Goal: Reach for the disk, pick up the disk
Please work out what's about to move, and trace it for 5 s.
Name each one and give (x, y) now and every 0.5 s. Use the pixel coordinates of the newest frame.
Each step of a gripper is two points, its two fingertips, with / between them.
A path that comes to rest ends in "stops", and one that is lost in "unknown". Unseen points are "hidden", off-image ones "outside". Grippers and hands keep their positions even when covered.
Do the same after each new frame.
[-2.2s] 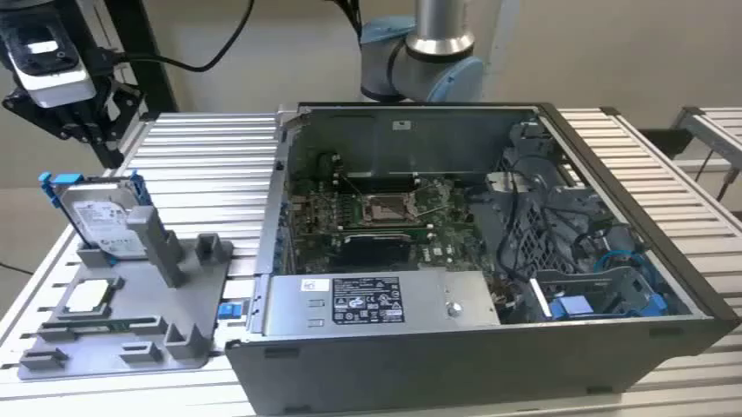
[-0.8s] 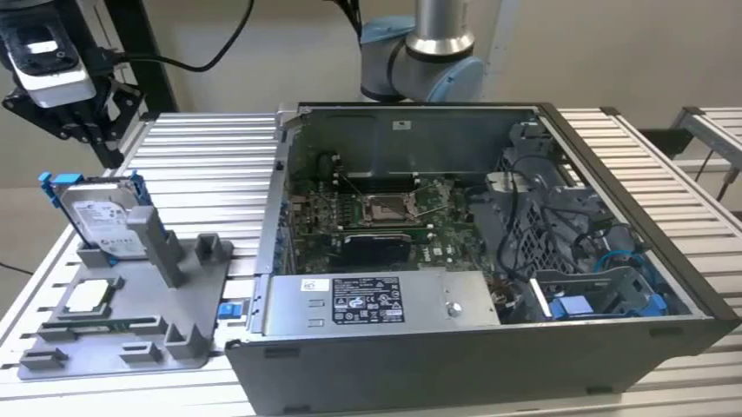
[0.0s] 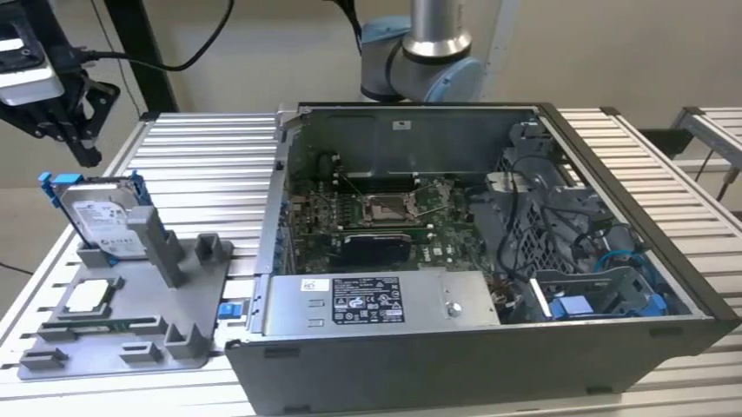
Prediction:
gripper: (94, 167)/(94, 167) (76, 165)/(76, 165) (61, 160)/(61, 160) (52, 158)/(52, 158) stops

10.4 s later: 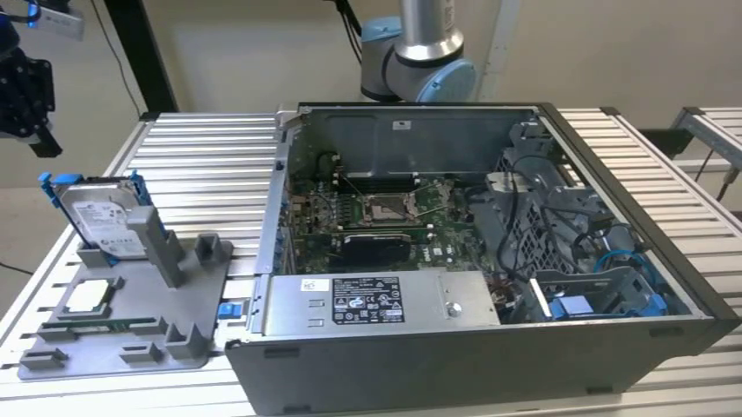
gripper: (53, 160)/(53, 160) (53, 160)/(53, 160) (53, 160)/(53, 160) (62, 131)/(28, 174) (62, 131)/(28, 174) (62, 131)/(28, 174) (62, 131)/(27, 174) (64, 135)/(30, 178) (66, 137)/(34, 180) (67, 137)/(35, 181) (70, 142)/(38, 185)

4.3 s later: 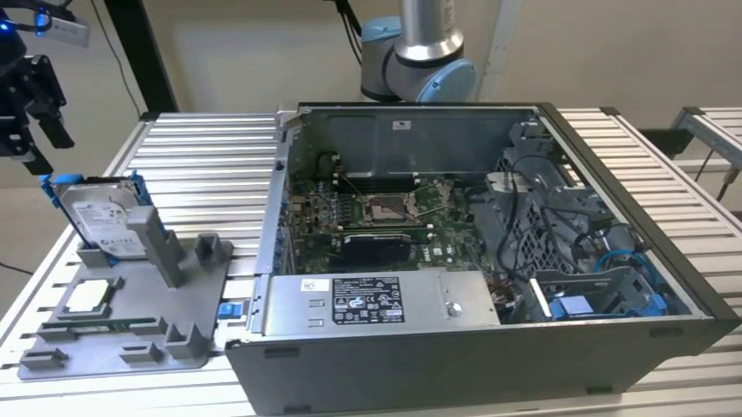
gripper: (67, 137)/(35, 181) (68, 139)/(36, 183) (72, 145)/(41, 189) (75, 150)/(45, 194) (79, 156)/(50, 200) (83, 161)/(55, 205) (87, 167)/(59, 211) (90, 172)/(64, 216) (94, 177)/(68, 221) (97, 181)/(73, 226) (101, 186)/(77, 230)

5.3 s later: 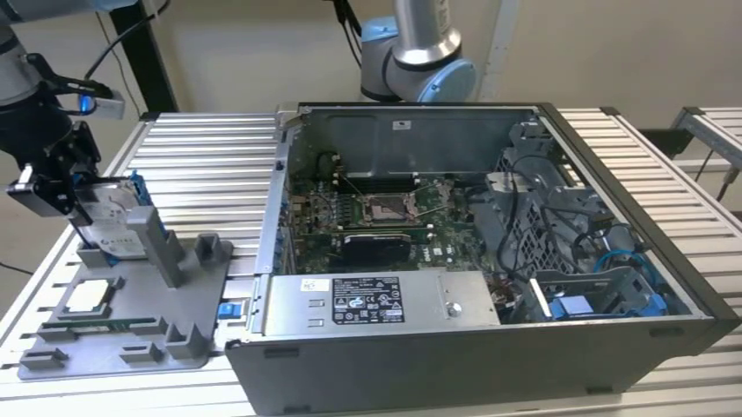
gripper: (102, 188)/(79, 232) (103, 190)/(80, 235) (105, 190)/(83, 235) (107, 192)/(85, 237) (108, 193)/(86, 238) (103, 220)/(103, 220) stops

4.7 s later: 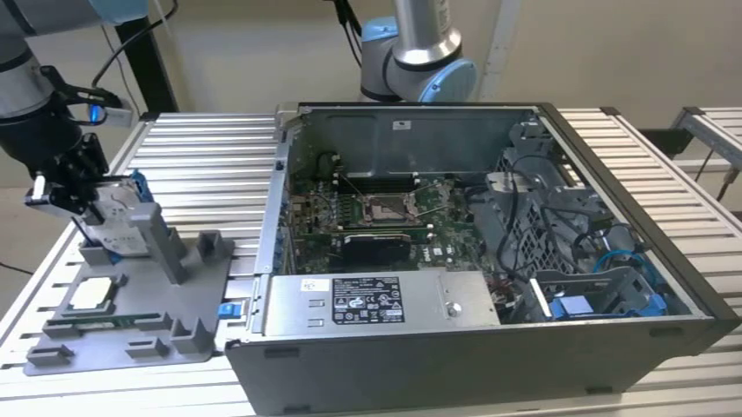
hard disk in blue caddy: (110, 214) (110, 213) (107, 208) (107, 207) (107, 207) (107, 205) (106, 203) (104, 200) stops
gripper: (103, 220)/(103, 220) (103, 220)/(103, 220) (100, 214)/(100, 214) (99, 213)/(99, 213) (99, 212)/(99, 212) (98, 212)/(98, 212) (98, 207)/(98, 207) (95, 205)/(95, 205) (94, 202)/(94, 202) stops

